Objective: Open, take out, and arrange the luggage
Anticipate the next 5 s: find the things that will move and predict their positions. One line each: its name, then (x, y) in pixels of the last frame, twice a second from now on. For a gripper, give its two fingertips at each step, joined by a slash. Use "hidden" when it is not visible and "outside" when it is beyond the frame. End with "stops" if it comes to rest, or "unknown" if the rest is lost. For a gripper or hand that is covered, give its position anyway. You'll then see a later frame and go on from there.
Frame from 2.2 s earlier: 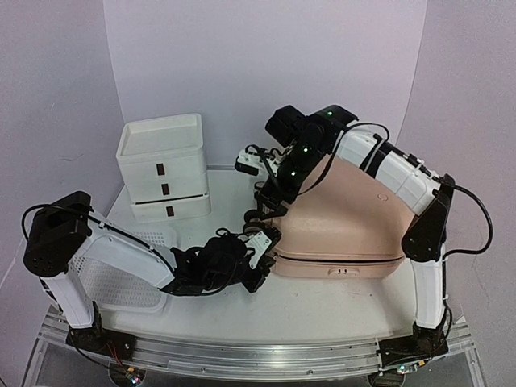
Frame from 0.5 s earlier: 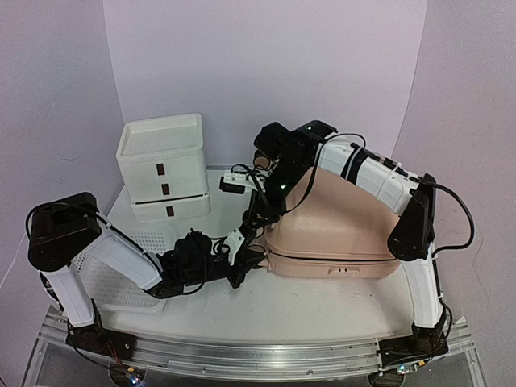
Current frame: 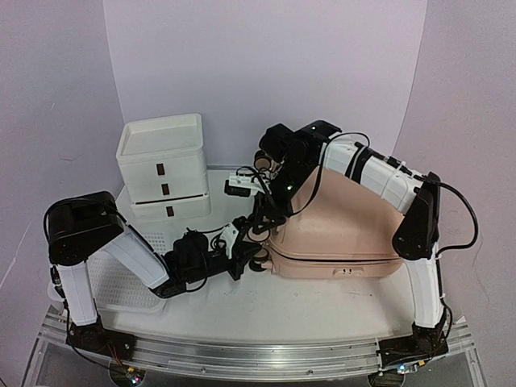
pink hard-shell suitcase: (339, 216) (347, 221) (353, 227) (354, 228) (355, 228) (358, 229) (362, 231) (364, 233) (364, 232) stops
robot's left gripper: (258, 244)/(259, 245) (267, 237)/(267, 238) (265, 215)/(265, 215) (260, 200)/(261, 200) (246, 195)/(254, 196) (236, 202)/(252, 212) (267, 243)/(278, 262) (295, 235)/(306, 256) (301, 233)/(313, 253) (309, 201)/(328, 220) (307, 197)/(328, 216)
robot's right gripper: (256, 232)/(256, 220) (273, 246)/(269, 233) (300, 269)/(292, 254) (309, 273)/(300, 256) (305, 266)/(299, 250) (281, 231)/(284, 217) (269, 206)/(278, 195) (266, 198)/(276, 189) (324, 175)/(355, 159) (410, 226)/(434, 193) (410, 237)/(419, 193)

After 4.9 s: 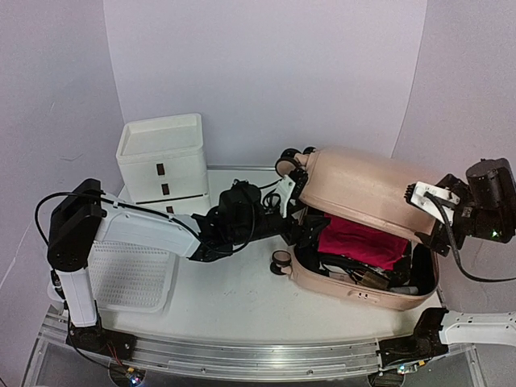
pink hard-shell suitcase: (363, 229) (363, 227) (360, 215) (359, 203) (359, 194) (360, 187) (353, 182) (352, 181) (352, 181) (352, 176) (352, 170)
folded red T-shirt: (363, 238) (363, 237) (360, 228) (357, 218) (355, 214) (355, 214) (343, 214) (341, 214) (341, 214) (342, 209) (344, 203)
black garment with white splotches: (364, 249) (364, 248) (360, 238) (356, 229) (355, 226) (354, 226) (342, 225) (341, 224) (341, 224) (343, 219) (344, 212)
robot's left gripper: (308, 199)/(328, 218) (308, 193)/(328, 211) (303, 186)/(324, 204) (262, 210)/(285, 222) (277, 201)/(298, 207) (285, 214)/(291, 216) (265, 212)/(269, 211) (242, 207)/(262, 212) (303, 226)/(305, 255) (332, 253)/(329, 281) (346, 249)/(350, 266)
robot's right gripper: (415, 233)/(430, 191) (399, 242)/(402, 196) (381, 196)/(387, 160) (368, 171)/(370, 146) (368, 154)/(371, 130) (367, 122)/(375, 99) (346, 101)/(354, 82) (337, 99)/(345, 80) (337, 100)/(345, 82) (337, 102)/(344, 83) (332, 108)/(339, 89)

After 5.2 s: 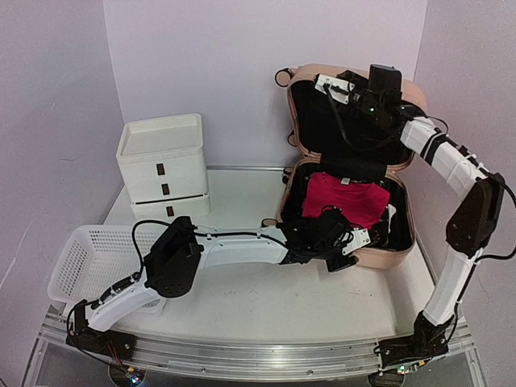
white perforated basket: (115, 268) (115, 268) (115, 268) (115, 268) (115, 268) (115, 268) (115, 268) (115, 268) (129, 265) (170, 260) (195, 261)
robot's left gripper: (349, 244)/(354, 261) (349, 244)/(355, 260) (351, 242)/(359, 258) (350, 240)/(361, 258) (327, 234)/(343, 256) (251, 201)/(275, 221) (156, 211)/(190, 220) (147, 245)/(181, 249) (184, 253)/(212, 255) (232, 251)/(255, 250) (256, 253)/(279, 254)
robot's right gripper: (332, 98)/(340, 79) (344, 85)/(361, 63) (341, 76)/(362, 57) (350, 87)/(372, 70) (375, 149)/(403, 145) (364, 207)/(392, 210) (347, 207)/(371, 215) (302, 237)/(322, 229) (306, 251)/(319, 242) (322, 264)/(334, 254) (330, 246)/(351, 236)

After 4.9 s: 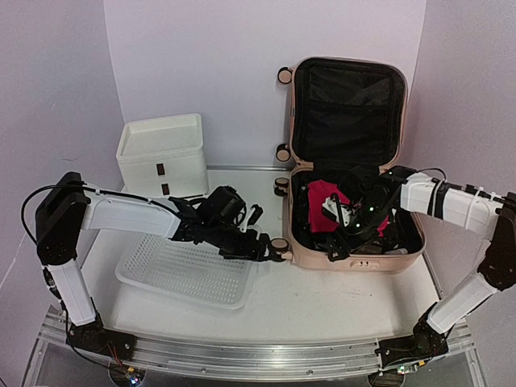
white perforated basket: (193, 261) (204, 261) (208, 251) (213, 244) stops
robot's left gripper: (252, 255)/(275, 257) (270, 241)/(289, 240) (242, 221)/(266, 213) (244, 210)/(269, 203) (219, 203)/(242, 202) (214, 213)/(238, 213) (213, 212)/(236, 213) (219, 210)/(242, 206) (230, 217)/(252, 202) (236, 221)/(258, 200) (239, 227)/(261, 206)
robot's right gripper: (330, 259)/(350, 248) (323, 234)/(347, 226) (330, 236)/(354, 229) (324, 232)/(343, 226) (303, 233)/(322, 216) (315, 241)/(321, 219) (313, 230)/(316, 216) (315, 221)/(317, 216) (318, 218)/(322, 210) (319, 220)/(324, 211) (322, 221)/(327, 211)

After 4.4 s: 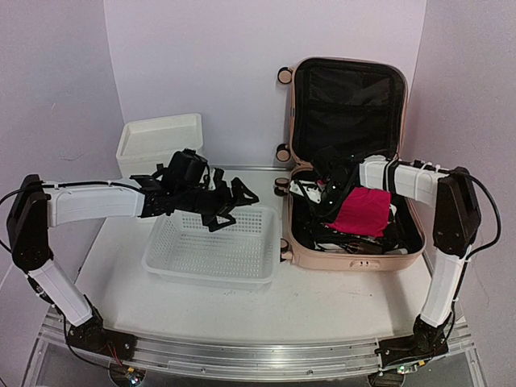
folded red T-shirt: (352, 209) (352, 209) (352, 209) (352, 209) (352, 210) (351, 210) (349, 212) (347, 213) (340, 217) (312, 218) (282, 224)
robot's left gripper: (235, 220)/(257, 200) (238, 227)/(260, 206) (245, 228)/(262, 205) (269, 225)/(281, 196) (294, 219)/(304, 190) (309, 218)/(318, 189) (313, 213)/(320, 194) (314, 207)/(319, 197) (313, 203)/(314, 202) (292, 199)/(293, 198) (253, 211)/(255, 211)
robot's right gripper: (318, 220)/(323, 210) (320, 222)/(326, 212) (322, 217)/(323, 215) (320, 215)/(320, 215) (321, 212)/(322, 211) (321, 207)/(322, 207) (321, 213)/(322, 212) (321, 212)/(322, 211) (320, 218)/(331, 211) (340, 206)/(356, 198) (340, 206)/(357, 199)

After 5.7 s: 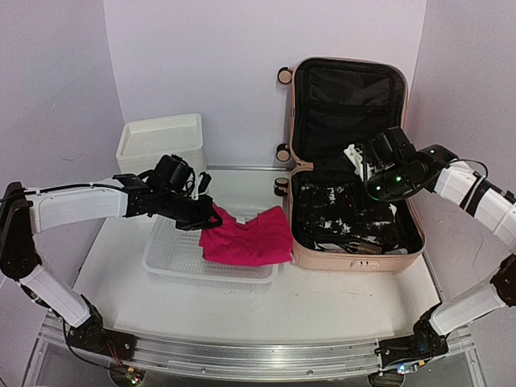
folded red T-shirt: (246, 238) (233, 246) (223, 251) stops
black garment with white splotches: (347, 214) (347, 214) (347, 214) (347, 214) (347, 214) (347, 214) (348, 214) (351, 214) (354, 213) (362, 210) (364, 210)
robot's left gripper: (219, 223)/(220, 222) (211, 241)/(212, 241) (195, 239)/(199, 240) (170, 238)/(187, 243) (173, 197)/(197, 200) (182, 204)/(205, 206) (187, 210)/(209, 211) (189, 210)/(211, 210) (190, 211)/(212, 210) (195, 214)/(216, 210) (206, 218)/(225, 205)
robot's right gripper: (340, 206)/(356, 199) (341, 208)/(358, 202) (342, 210)/(359, 203) (350, 211)/(370, 201) (350, 228)/(371, 218) (322, 237)/(333, 214) (309, 230)/(321, 208) (310, 226)/(318, 212) (315, 215)/(317, 212) (323, 197)/(326, 195) (327, 188)/(330, 185)

